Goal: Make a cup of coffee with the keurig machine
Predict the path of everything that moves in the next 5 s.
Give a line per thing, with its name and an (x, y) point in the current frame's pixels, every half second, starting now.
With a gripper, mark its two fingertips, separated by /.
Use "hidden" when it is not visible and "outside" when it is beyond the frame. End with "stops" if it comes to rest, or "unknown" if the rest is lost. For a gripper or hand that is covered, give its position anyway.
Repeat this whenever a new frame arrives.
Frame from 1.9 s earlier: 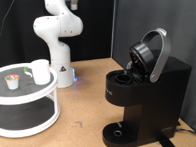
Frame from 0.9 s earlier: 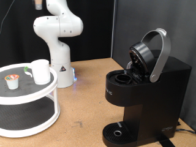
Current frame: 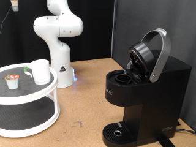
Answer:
white robot gripper: (16, 10)/(15, 6) (15, 30)/(14, 25) (14, 43)/(14, 37) (12, 56)/(13, 49) (11, 66)/(12, 60) (11, 74)/(12, 67) (12, 81)/(12, 73) (14, 83)/(14, 75) (14, 84)/(14, 76) (13, 83)/(13, 77) (12, 81)/(12, 77)

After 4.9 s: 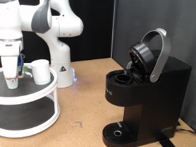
white coffee pod with orange top: (12, 81) (9, 78) (7, 67) (23, 59) (37, 52) (53, 48) (71, 43) (80, 39) (100, 37) (107, 39) (115, 52)
white robot gripper: (13, 82)/(13, 78) (10, 79)/(10, 75) (7, 67)/(8, 63) (22, 57)/(22, 54) (35, 50)/(34, 47) (51, 46)/(49, 43) (69, 41)/(66, 38) (78, 38)/(75, 36) (100, 36)/(96, 33) (108, 37)/(103, 35) (117, 51)/(112, 48)

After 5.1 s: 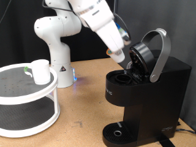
white coffee pod with orange top: (116, 54) (122, 64) (121, 69) (121, 74) (122, 76) (122, 77) (122, 76) (122, 75) (123, 76) stops
white robot gripper: (119, 54)/(114, 50) (126, 64)/(120, 60) (126, 70)/(120, 66) (126, 75)/(120, 71) (128, 79)/(120, 73) (130, 83)/(118, 73) (130, 75)/(118, 67) (130, 70)/(119, 62) (130, 72)/(123, 68) (130, 73)/(127, 71) (127, 66)/(125, 65)

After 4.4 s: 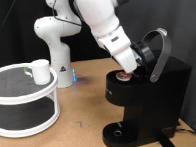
white robot gripper: (131, 74)/(128, 72) (128, 68)/(125, 66) (125, 62)/(122, 60) (116, 43)/(114, 42) (116, 30)/(114, 29) (135, 23)/(125, 21) (157, 19)/(141, 17) (173, 19)/(156, 16) (179, 22)/(164, 20) (176, 26)/(167, 24) (173, 29)/(170, 29)

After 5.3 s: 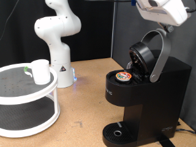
black Keurig lid with silver handle: (149, 55) (147, 55) (141, 56) (137, 60) (134, 64) (132, 70) (132, 73) stops
white robot gripper: (170, 31)/(168, 30) (164, 30)/(161, 29) (150, 29)/(147, 29) (134, 37)/(132, 36) (121, 44)/(119, 43) (113, 64)/(111, 63) (111, 75)/(108, 74) (109, 72)/(107, 70) (106, 65)/(105, 64) (102, 59)/(100, 58) (95, 53)/(93, 52)

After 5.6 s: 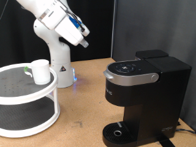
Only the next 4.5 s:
white robot gripper: (87, 46)/(85, 45) (73, 39)/(72, 38) (63, 32)/(62, 32) (62, 32)/(60, 32) (53, 32)/(52, 31) (44, 32)/(43, 31) (31, 30)/(31, 29) (20, 29)/(21, 27) (18, 34)/(19, 33) (19, 45)/(19, 43)

